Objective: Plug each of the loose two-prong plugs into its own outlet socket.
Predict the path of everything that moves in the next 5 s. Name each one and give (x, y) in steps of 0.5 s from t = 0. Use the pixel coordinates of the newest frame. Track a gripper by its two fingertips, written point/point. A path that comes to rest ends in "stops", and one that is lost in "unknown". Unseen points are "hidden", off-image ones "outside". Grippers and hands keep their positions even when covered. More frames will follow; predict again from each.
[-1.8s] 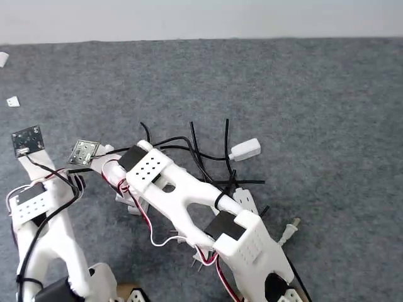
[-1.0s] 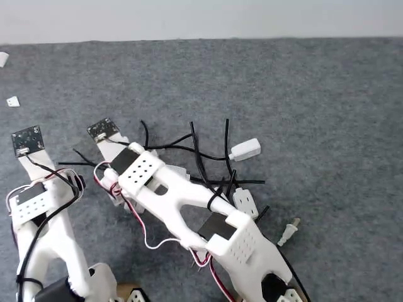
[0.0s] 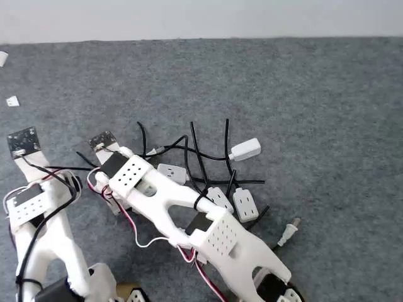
white outlet socket with black cord: (136, 177) (141, 173) (146, 169) hidden hidden hidden hidden hidden hidden hidden hidden
white two-prong plug with black cord: (96, 181) (97, 173) (98, 166) (197, 165) (297, 163) (397, 162) hidden hidden (397, 193) stops
left gripper: (60, 193)/(79, 183) (60, 191)/(78, 181) (59, 190)/(77, 179) (60, 190)/(78, 178) (61, 189)/(79, 177) (62, 189)/(80, 176) (62, 189)/(80, 176) (62, 189)/(80, 176) (67, 187)/(84, 176) (112, 183)/(133, 185) (144, 171)/(160, 187)
right gripper: (125, 198)/(132, 189) (129, 189)/(137, 181) (133, 181)/(141, 172) outside outside outside outside outside outside outside outside

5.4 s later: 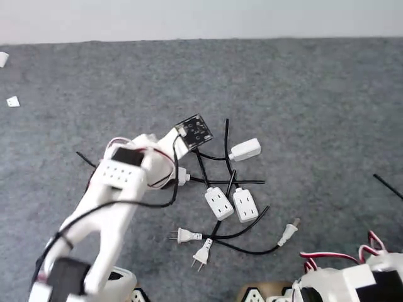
white outlet socket with black cord: (200, 177) (200, 177) (197, 173) (194, 169) (190, 161) (187, 152) (188, 154) (182, 164) (174, 165) (177, 165) (173, 164)
white outlet socket with black cord: (211, 179) (211, 179) (208, 175) (206, 171) (206, 170) (206, 168) (210, 166) stops
left gripper: (161, 165)/(173, 186) (170, 165)/(174, 194) (167, 164)/(172, 193) (164, 164)/(169, 191) (163, 165)/(171, 187) (161, 166)/(174, 183) (167, 174)/(186, 184) (170, 187)/(195, 195) (162, 187)/(202, 200) (168, 182)/(196, 196) (166, 182)/(186, 191)

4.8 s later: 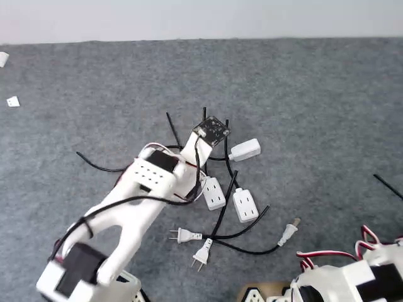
white outlet socket with black cord: (179, 165) (170, 164) (164, 164) (160, 164) (159, 164) (158, 164) (155, 166) (155, 174) (155, 181) (154, 176) (154, 176)
left gripper: (171, 180)/(192, 194) (162, 183)/(182, 191) (153, 185)/(175, 190) (147, 185)/(173, 187) (145, 183)/(179, 186) (144, 185)/(173, 188) (142, 186)/(167, 187) (143, 196)/(167, 196) (143, 203)/(169, 202) (139, 197)/(184, 197) (132, 198)/(180, 191)

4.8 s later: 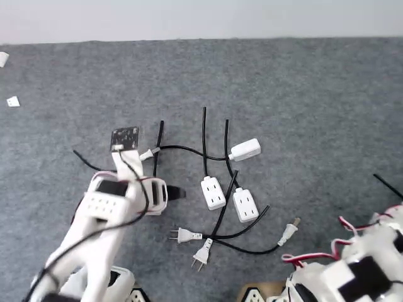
white outlet socket with black cord: (210, 167) (210, 167) (210, 167) (210, 167) (210, 167) (210, 167) (210, 167) (209, 165) (207, 161) (205, 157) (207, 157)
white two-prong plug with black cord: (213, 226) (213, 226) (213, 226) (213, 226) (213, 226) (213, 226) (213, 226) (215, 225) (217, 223) (220, 221) (237, 183)
white two-prong plug with black cord: (214, 230) (214, 230) (214, 230) (214, 230) (214, 230) (214, 230) (214, 230) (214, 230) (214, 230) (214, 230) (219, 222)
left gripper: (136, 196)/(185, 193) (124, 201)/(168, 188) (118, 203)/(160, 185) (116, 203)/(157, 185) (114, 203)/(154, 185) stops
right gripper: outside (296, 211)/(318, 215) (280, 208)/(303, 211) (253, 204)/(277, 203) (226, 200)/(251, 195) (219, 198)/(242, 193) (221, 197)/(238, 194) (222, 193)/(234, 191) (223, 189)/(233, 188) (225, 184)/(233, 184) (245, 164)/(256, 164)

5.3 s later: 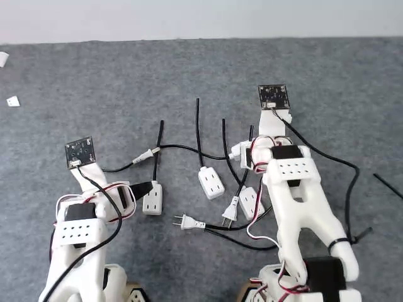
white two-prong plug with black cord: (240, 183) (240, 183) (240, 184) (238, 186) (230, 188) (225, 189) stops
right gripper: (249, 164)/(266, 162) (233, 193)/(254, 189) (232, 199)/(250, 195) (230, 202)/(244, 199) (229, 201)/(238, 199) stops

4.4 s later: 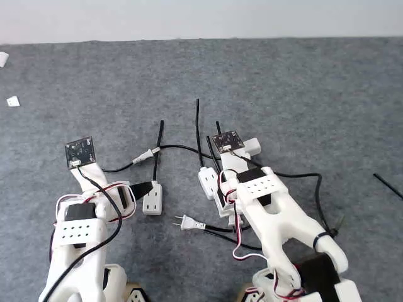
white two-prong plug with black cord: (226, 189) (226, 189) (226, 189) (225, 189) (225, 190) (225, 191) (224, 190) (223, 183) (202, 170) (169, 183) (161, 184)
left gripper: (113, 203)/(152, 185) (113, 203)/(152, 185) (113, 203)/(152, 185) (113, 203)/(152, 185) (113, 203)/(152, 185) (113, 203)/(152, 185) (113, 203)/(152, 185) (113, 203)/(152, 185) (114, 204)/(154, 189) (121, 202)/(156, 194) (130, 196)/(151, 199)
right gripper: (229, 201)/(237, 198) (229, 201)/(237, 198) (229, 201)/(237, 198) (229, 201)/(237, 198) (228, 201)/(236, 198) (228, 202)/(236, 198) (227, 201)/(236, 197) (227, 194)/(236, 190) (220, 194)/(228, 189) (199, 208)/(205, 202) (190, 208)/(197, 201)

